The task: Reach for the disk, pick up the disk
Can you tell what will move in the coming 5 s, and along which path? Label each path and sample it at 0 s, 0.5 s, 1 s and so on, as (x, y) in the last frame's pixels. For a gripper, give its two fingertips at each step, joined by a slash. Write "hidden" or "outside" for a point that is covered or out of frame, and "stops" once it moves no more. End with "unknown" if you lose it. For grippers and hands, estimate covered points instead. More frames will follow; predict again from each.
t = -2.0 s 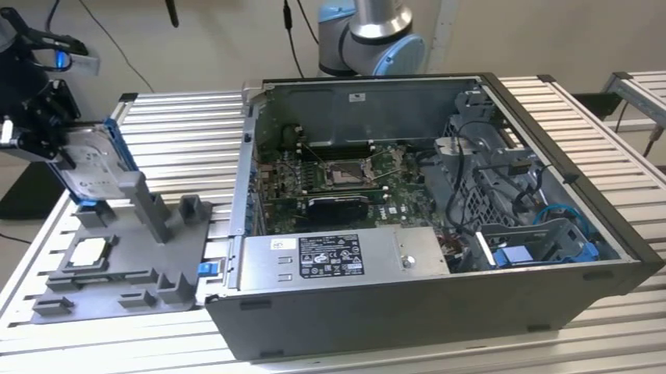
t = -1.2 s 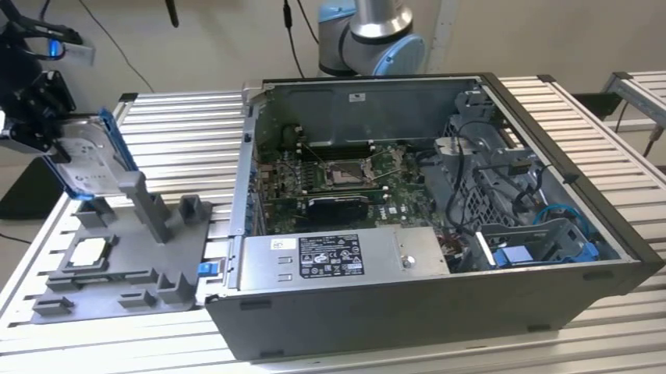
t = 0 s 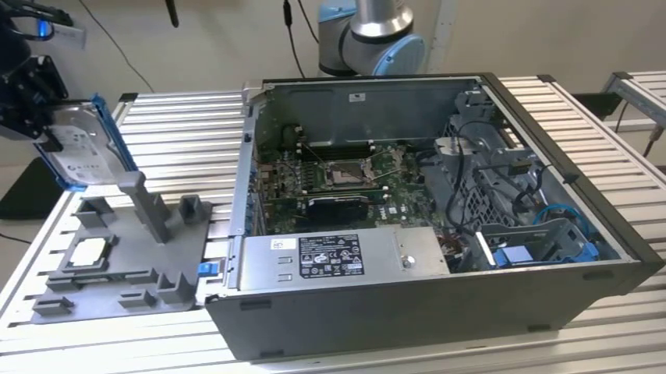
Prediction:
hard disk in blue caddy: (82, 143) (79, 139) (76, 134) (73, 129) (69, 124) (64, 118) (59, 110) (55, 103) (51, 97) (47, 91) (41, 82)
gripper: (57, 148)/(57, 148) (54, 144)/(54, 144) (50, 139)/(50, 139) (47, 134)/(47, 134) (43, 129)/(43, 129) (39, 124)/(39, 124) (34, 117)/(34, 117) (28, 108)/(28, 108) (25, 103)/(25, 103) (21, 98)/(21, 98) (15, 89)/(15, 89)

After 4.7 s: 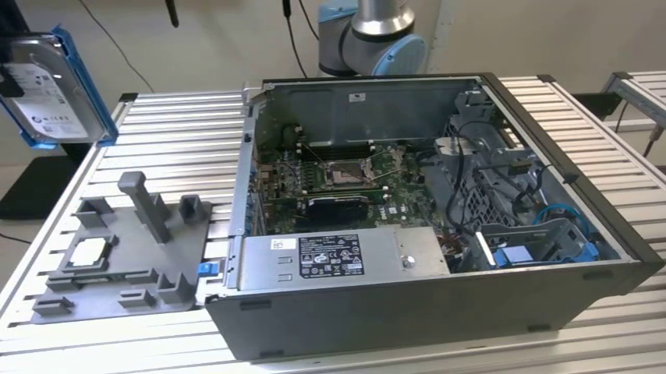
hard disk in blue caddy: (45, 88) (38, 78) (31, 68) (25, 58) (18, 48) (14, 38) (10, 28) (6, 18) (2, 8) (1, 2) (5, 1)
gripper: (19, 95)/(19, 95) (12, 85)/(12, 85) (3, 74)/(3, 74) outside outside outside outside outside outside outside outside

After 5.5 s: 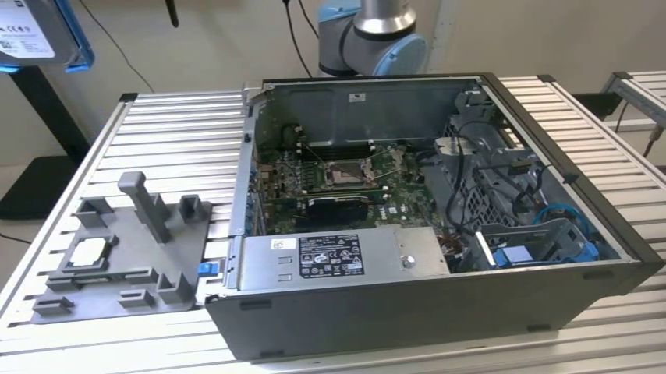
hard disk in blue caddy: (8, 1) (22, 0) (37, 0) (51, 0) (67, 0) (83, 0) (99, 0) (114, 0) (132, 0) (150, 0) (169, 0)

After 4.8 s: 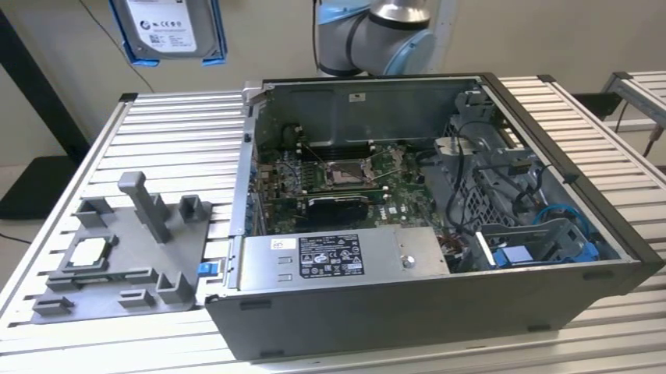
hard disk in blue caddy: (161, 0) (180, 0) (199, 0) (216, 0) (231, 0) (249, 0) (271, 0) (292, 0) (314, 0) (336, 0) (356, 0)

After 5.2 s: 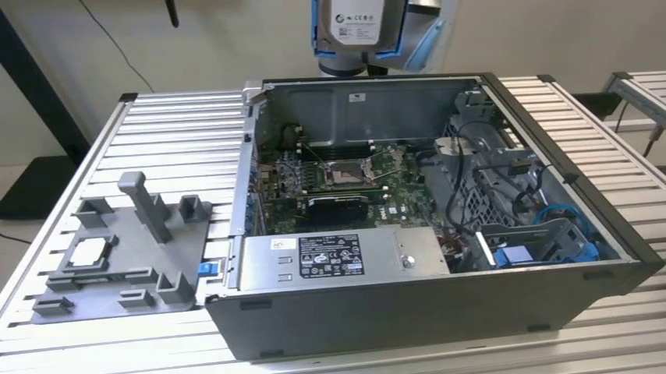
hard disk in blue caddy: (364, 0) (385, 0) (403, 0) (418, 0) (432, 0) (443, 0) (455, 0) (469, 0) (483, 0) (495, 0) (496, 0)

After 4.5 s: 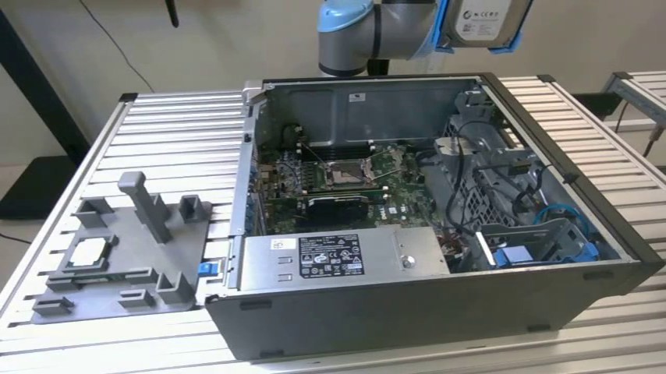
hard disk in blue caddy: (495, 0) (496, 0) (497, 0) (497, 0) (500, 0) (504, 0) (508, 0) (512, 0) (517, 2) (522, 5) (528, 10)
gripper: outside outside outside outside outside outside outside outside outside (499, 4)/(499, 4) (505, 8)/(505, 8)

